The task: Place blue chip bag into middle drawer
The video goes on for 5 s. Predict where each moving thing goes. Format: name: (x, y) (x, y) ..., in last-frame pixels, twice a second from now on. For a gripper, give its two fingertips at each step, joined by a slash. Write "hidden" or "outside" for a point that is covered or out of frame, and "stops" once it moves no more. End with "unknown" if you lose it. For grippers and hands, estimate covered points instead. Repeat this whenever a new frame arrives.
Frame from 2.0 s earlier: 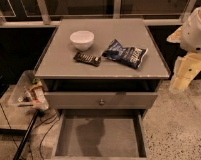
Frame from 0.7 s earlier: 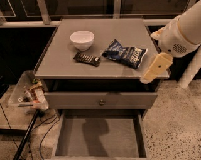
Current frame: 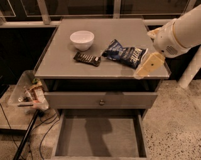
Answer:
robot gripper: (136, 77)/(148, 34) (128, 74)/(139, 33) (121, 71)/(131, 33) (115, 69)/(125, 34) (112, 68)/(122, 37) (111, 68)/(119, 42) (111, 63)/(115, 48) (112, 59)/(114, 51) (112, 57)/(114, 51) (112, 57)/(114, 51) (114, 57)/(117, 50)

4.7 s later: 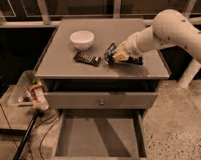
blue chip bag: (122, 56) (125, 59) (130, 65) (134, 75) (138, 93) (134, 103) (131, 108) (126, 114) (122, 122) (120, 127) (117, 129)
robot gripper: (113, 58)/(115, 51) (115, 56)/(118, 50) (118, 61)/(121, 53) (122, 71)/(126, 62) (127, 87)/(130, 79) (125, 97)/(127, 90) (122, 103)/(125, 96) (117, 109)/(120, 102) (114, 118)/(116, 113) (112, 125)/(114, 119) (111, 127)/(112, 122)

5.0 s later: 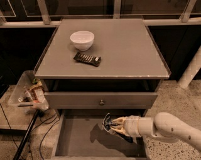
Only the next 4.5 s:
blue chip bag: (117, 129) (116, 130) (113, 132) (109, 134) (109, 133) (108, 130) (109, 129) (109, 129) (109, 131) (109, 132)
robot gripper: (111, 127)/(112, 122) (110, 128)/(111, 122) (107, 130)/(108, 125) (103, 132)/(105, 128) (102, 133)/(104, 128) (102, 133)/(104, 127) (102, 132)/(104, 127) (102, 132)/(104, 127) (102, 139)/(106, 121) (101, 145)/(109, 116)

